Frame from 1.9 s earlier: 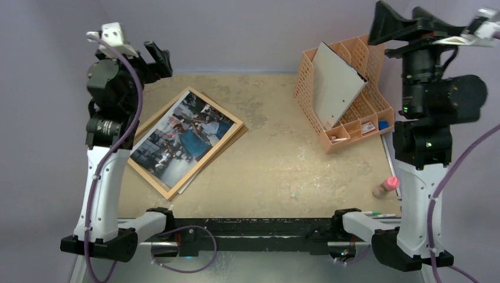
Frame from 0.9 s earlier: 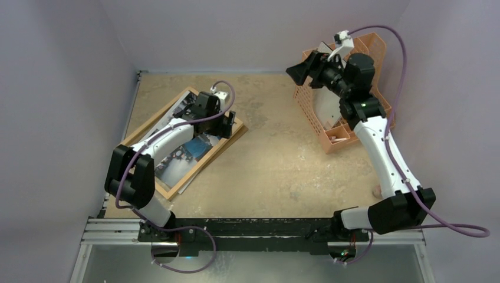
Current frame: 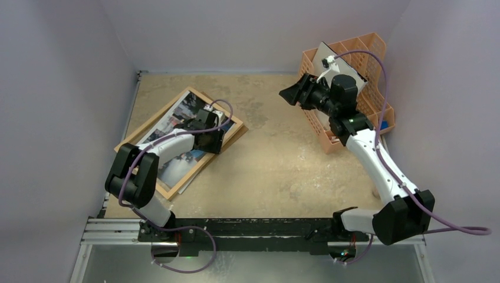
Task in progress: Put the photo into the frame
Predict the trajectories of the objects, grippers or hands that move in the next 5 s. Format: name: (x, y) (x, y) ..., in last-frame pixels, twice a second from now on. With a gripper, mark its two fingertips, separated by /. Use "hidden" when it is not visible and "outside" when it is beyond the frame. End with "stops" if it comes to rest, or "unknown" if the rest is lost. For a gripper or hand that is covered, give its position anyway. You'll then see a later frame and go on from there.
wooden picture frame: (180, 139) (179, 136) (179, 132) (165, 112) (166, 88) (215, 85) (229, 85) (242, 86) (240, 90) (249, 99) (266, 113)
robot's left gripper: (209, 149)/(220, 151) (215, 148)/(221, 150) (214, 131)/(219, 132) (196, 96)/(203, 97) (193, 70)/(200, 71) (227, 58)/(232, 57) (243, 56)/(245, 54) (245, 63)/(247, 61) (243, 68)/(245, 65) (223, 73)/(232, 68) (190, 85)/(208, 80)
robot's right gripper: (281, 92)/(292, 94) (283, 96)/(293, 100) (283, 98)/(293, 102) (275, 98)/(288, 103) (266, 100)/(278, 103) (241, 106)/(248, 104) (241, 102)/(242, 99) (235, 98)/(236, 98) (229, 93)/(230, 95) (234, 97)/(235, 98) (243, 105)/(246, 106)

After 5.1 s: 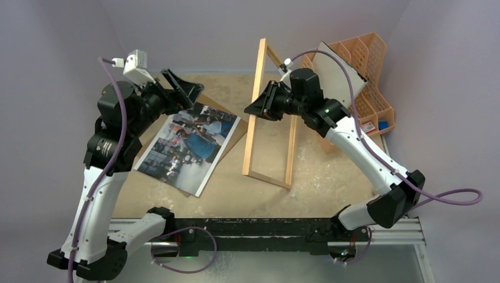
wooden picture frame: (272, 117) (268, 130) (266, 141) (269, 148) stops
robot's left gripper: (183, 90)/(202, 85) (174, 104)/(194, 98) (173, 104)/(195, 98) (177, 106)/(200, 102) (172, 120)/(193, 113) (141, 144)/(157, 129) (139, 177)/(150, 157) (142, 186)/(150, 166) (144, 176)/(148, 156) (149, 174)/(151, 156) (157, 168)/(159, 153)
robot's right gripper: (247, 110)/(249, 111) (229, 131)/(233, 132) (221, 143)/(225, 145) (228, 155)/(232, 156) (225, 151)/(233, 153) (217, 135)/(232, 137) (191, 139)/(205, 138) (189, 148)/(202, 145) (189, 147)/(201, 144) (187, 146)/(198, 144) (186, 146)/(197, 144)

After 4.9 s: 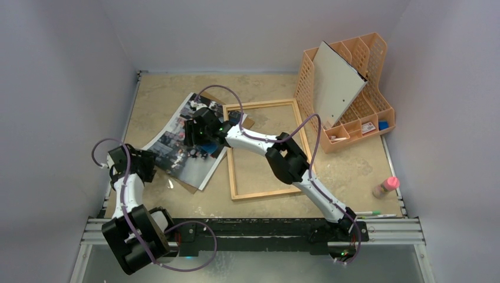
printed photo: (195, 140) (195, 138) (195, 137) (194, 136) (187, 132) (174, 127) (165, 122) (174, 122) (183, 121) stops
clear plastic sheet: (190, 143) (190, 142) (190, 140) (189, 138) (181, 134) (169, 126) (158, 120) (151, 115) (143, 110) (149, 100) (170, 88)
robot's left gripper: (155, 169)/(158, 154) (163, 169)/(166, 154) (163, 162)/(165, 152) (163, 156)/(164, 152) (163, 157)/(163, 156) (138, 131)/(139, 130) (132, 113)/(133, 112) (119, 96)/(120, 95) (99, 87)/(101, 86) (111, 64)/(113, 63) (155, 45)/(156, 44)
robot's right gripper: (186, 146)/(197, 143) (184, 146)/(195, 144) (184, 147)/(194, 145) (185, 145)/(195, 144) (186, 145)/(195, 144) (194, 147)/(209, 146) (198, 126)/(215, 124) (205, 125)/(222, 124) (210, 118)/(227, 117) (215, 90)/(233, 90) (228, 66)/(249, 60)

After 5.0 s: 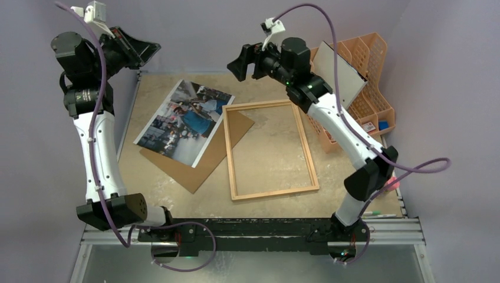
clear plastic sheet: (172, 88) (190, 88) (205, 91) (217, 96) (221, 95) (222, 94) (223, 93) (226, 94) (233, 110) (248, 133) (255, 144)
robot's left gripper: (158, 44)/(159, 44) (187, 42)/(187, 43) (205, 71)/(205, 72) (198, 77)/(199, 78) (193, 76)/(194, 78) (191, 71)/(192, 72) (191, 72)/(192, 74) (154, 49)/(181, 63) (116, 45)/(152, 52) (153, 74)/(178, 72) (193, 119)/(209, 114)
robot's right gripper: (229, 65)/(249, 58) (234, 54)/(254, 37) (234, 58)/(253, 38) (244, 71)/(262, 47) (242, 85)/(252, 66) (245, 94)/(247, 89) (246, 99)/(246, 99) (252, 90)/(252, 90) (239, 83)/(239, 83) (249, 103)/(249, 103) (276, 115)/(276, 115)

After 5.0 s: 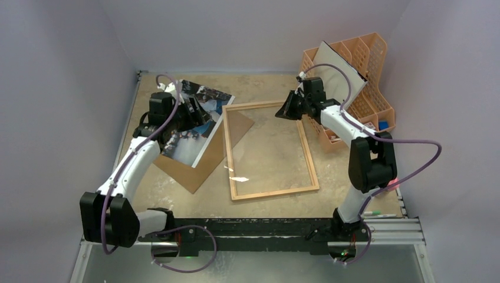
wooden picture frame: (269, 149) (269, 149) (269, 149) (269, 149) (267, 149) (265, 150) (263, 151) (261, 152) (260, 152) (258, 153) (256, 154)
clear plastic sheet: (255, 144) (261, 147) (264, 148) (266, 149) (266, 149) (264, 150) (262, 151) (261, 151) (260, 152) (258, 153) (256, 154)
robot's left gripper: (196, 121)/(211, 116) (207, 134)/(219, 128) (212, 140)/(221, 135) (214, 141)/(223, 136) (216, 140)/(225, 135) (220, 141)/(227, 137) (220, 138)/(224, 136) (219, 137)/(223, 135) stops
robot's right gripper: (276, 115)/(276, 115) (279, 121)/(279, 121) (281, 121)/(281, 121) (284, 124)/(284, 124) (278, 126)/(284, 127) (277, 137)/(280, 138) (275, 136)/(276, 136) (274, 138)/(277, 140) (276, 147)/(277, 147) (275, 148)/(275, 148) (276, 153)/(276, 153)

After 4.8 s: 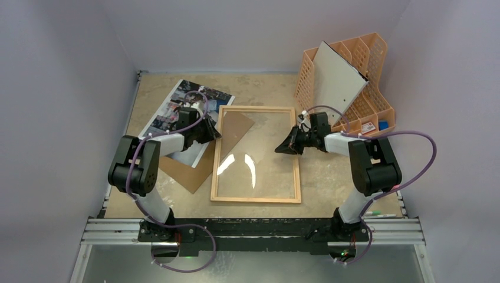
clear plastic sheet: (256, 154) (255, 153) (254, 151) (253, 148) (251, 145) (251, 147) (253, 153) stops
robot's left gripper: (216, 137)/(220, 135) (215, 137)/(219, 135) (209, 128)/(218, 125) (196, 126)/(207, 121) (189, 130)/(200, 124) (186, 130)/(197, 124) (190, 131)/(201, 124) (201, 132)/(211, 126) (206, 135)/(216, 130) (211, 139)/(220, 134) (213, 138)/(221, 134)
robot's right gripper: (275, 150)/(275, 150) (276, 153)/(276, 153) (273, 139)/(273, 139) (271, 133)/(271, 133) (261, 129)/(261, 129) (261, 136)/(261, 136) (269, 152)/(269, 152) (271, 149)/(271, 149) (270, 151)/(270, 151) (273, 155)/(273, 155) (274, 152)/(274, 152)

